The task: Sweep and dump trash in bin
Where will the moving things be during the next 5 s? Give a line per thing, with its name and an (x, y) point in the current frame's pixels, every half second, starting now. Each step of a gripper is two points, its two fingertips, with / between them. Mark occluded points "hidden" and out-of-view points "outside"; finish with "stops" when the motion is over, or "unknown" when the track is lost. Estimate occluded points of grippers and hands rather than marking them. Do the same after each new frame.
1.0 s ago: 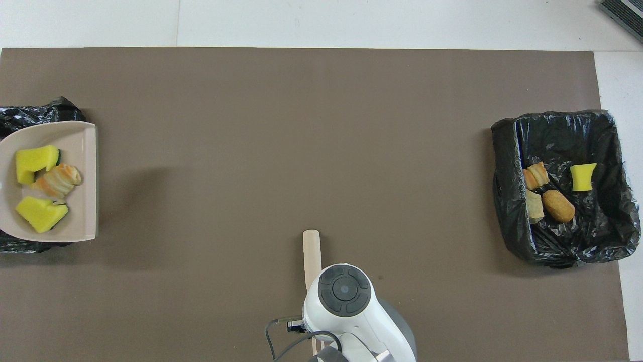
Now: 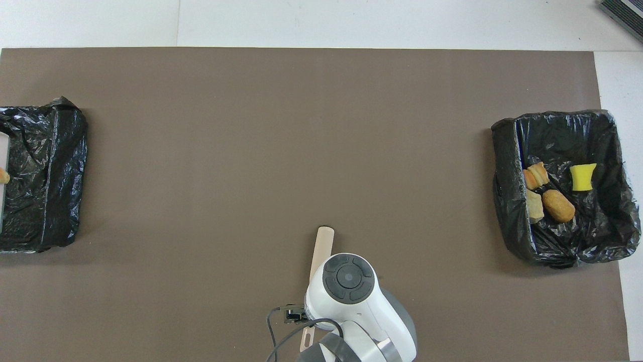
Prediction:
beige dustpan: (0, 181) hidden hidden hidden (32, 142) (81, 122) (158, 108) (255, 112) (304, 130) (317, 141) (314, 144)
robot's left gripper: outside outside outside outside outside (17, 181)/(3, 172) (132, 170)/(117, 166) (260, 171)/(246, 170) (316, 188)/(303, 187) (326, 188)/(307, 189) (292, 157)/(251, 163)
robot's right gripper: (334, 317)/(300, 319) (351, 265)/(313, 264) (394, 201)/(354, 197) (414, 178)/(373, 176) (482, 174)/(435, 173) (545, 185)/(494, 186) (560, 182)/(509, 184) (569, 182)/(518, 182) stops

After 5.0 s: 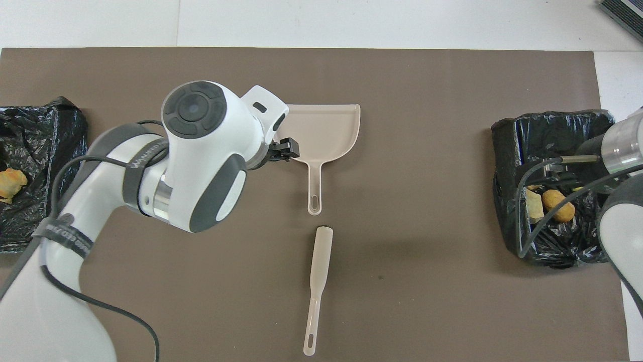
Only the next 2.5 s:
robot's left gripper: (286, 155)/(246, 162) (193, 155)/(147, 153) (99, 161)/(53, 154) (75, 159)/(26, 151) (79, 156)/(28, 151) (74, 175)/(19, 168)

